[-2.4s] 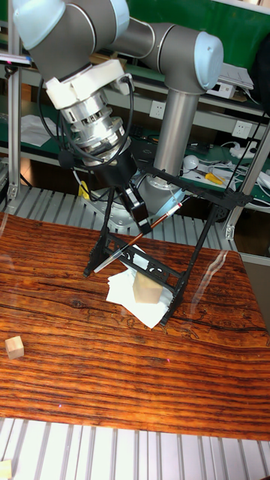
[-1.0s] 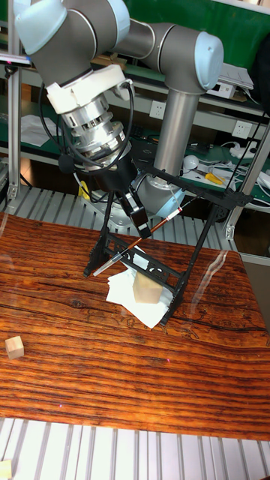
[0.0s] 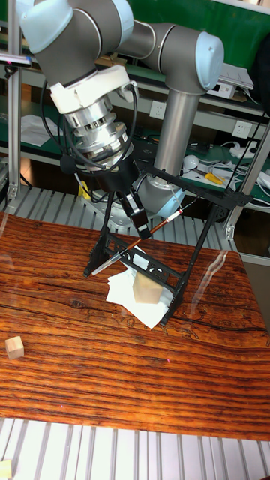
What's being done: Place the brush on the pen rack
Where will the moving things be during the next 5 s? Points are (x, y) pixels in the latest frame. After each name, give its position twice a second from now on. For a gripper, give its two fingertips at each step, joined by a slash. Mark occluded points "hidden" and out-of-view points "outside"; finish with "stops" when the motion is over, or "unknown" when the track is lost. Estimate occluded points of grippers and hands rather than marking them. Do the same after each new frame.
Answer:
brown calligraphy brush with clear cap: (140, 240) (140, 240) (142, 240) (144, 241) (147, 241) (145, 243) (144, 245) (145, 245) (146, 242) (143, 243) (138, 244)
black two-finger gripper: (146, 237)/(145, 234) (146, 237)/(144, 234) (148, 238)/(146, 235) (150, 239)/(149, 235) (152, 239)/(151, 236) (151, 241)/(149, 237) (150, 243)/(149, 239) (149, 243)/(150, 240) (150, 241)/(151, 237) (146, 241)/(148, 237) (142, 242)/(143, 239)

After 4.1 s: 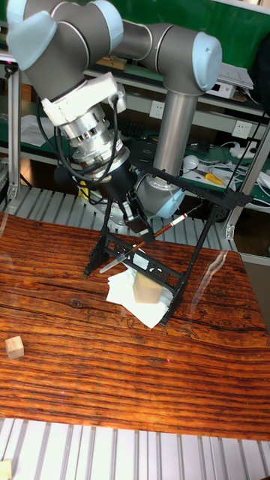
brown calligraphy brush with clear cap: (146, 242) (142, 243) (138, 244) (135, 240) (133, 237) (128, 236) (121, 237) (114, 237) (92, 244) (80, 249) (81, 253)
black two-finger gripper: (150, 241)/(151, 237) (146, 241)/(147, 238) (141, 242)/(143, 239) (139, 239)/(140, 235) (136, 236)/(138, 232) (130, 236)/(132, 232) (123, 237)/(125, 233) (116, 238)/(118, 234) (95, 244)/(98, 240) (84, 250)/(86, 246) (87, 253)/(88, 249)

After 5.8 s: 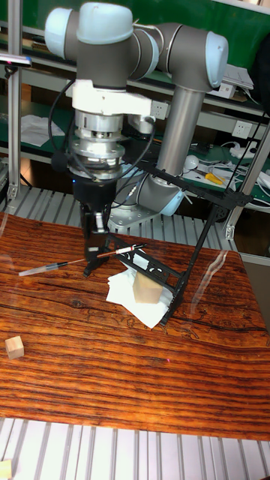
brown calligraphy brush with clear cap: (83, 259) (95, 256) (107, 253) (118, 250) (119, 245) (121, 241) (122, 237) (122, 237) (124, 241) (125, 244) (126, 244)
black two-finger gripper: (92, 259)/(90, 254) (104, 255)/(102, 251) (116, 251)/(114, 247) (127, 248)/(124, 243) (128, 243)/(125, 239) (130, 238)/(127, 234) (131, 235)/(128, 231) (131, 235)/(128, 231) (133, 238)/(129, 234) (134, 241)/(131, 237) (134, 242)/(131, 237)

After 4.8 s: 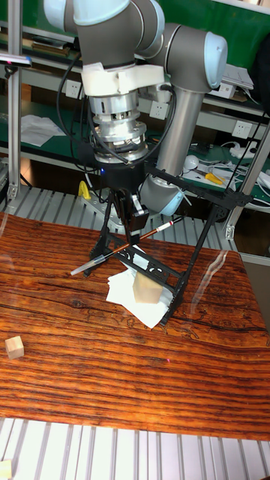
brown calligraphy brush with clear cap: (127, 246) (124, 241) (122, 237) (121, 231) (120, 226) (120, 225) (120, 226) (120, 227) (122, 227) (126, 229) (131, 230)
black two-finger gripper: (135, 243)/(132, 239) (133, 239)/(130, 235) (131, 234)/(127, 231) (129, 229)/(126, 226) (127, 224)/(125, 220) (127, 224)/(125, 220) (127, 224)/(125, 220) (127, 225)/(125, 221) (129, 226)/(127, 222) (133, 227)/(131, 223) (137, 228)/(135, 225)

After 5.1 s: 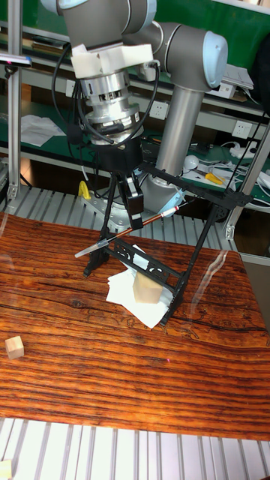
brown calligraphy brush with clear cap: (132, 230) (134, 229) (136, 228) (139, 228) (140, 228) (138, 230) (137, 231) (134, 231) (132, 230) (133, 229) (136, 228)
black two-finger gripper: (138, 229)/(135, 225) (140, 227)/(138, 224) (142, 227)/(140, 223) (145, 227)/(142, 223) (146, 227)/(144, 224) (145, 229)/(142, 225) (143, 230)/(140, 226) (140, 230)/(138, 226) (138, 228)/(136, 225) (138, 227)/(137, 224) (142, 227)/(140, 223)

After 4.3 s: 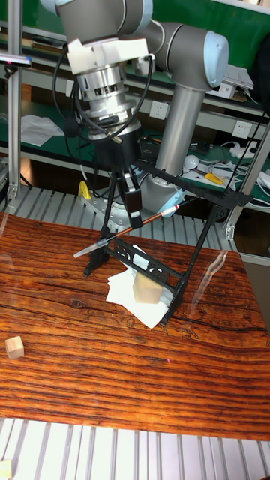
brown calligraphy brush with clear cap: (131, 229) (135, 228) (138, 228) (139, 229) (138, 231) (136, 232) (135, 233) (134, 233) (135, 232) (136, 231) (138, 232)
black two-finger gripper: (137, 227)/(135, 224) (141, 227)/(139, 224) (144, 227)/(142, 223) (145, 227)/(143, 224) (144, 229)/(141, 226) (142, 230)/(140, 227) (141, 231)/(139, 227) (141, 231)/(138, 227) (141, 230)/(139, 227) (143, 230)/(140, 226) (144, 230)/(141, 227)

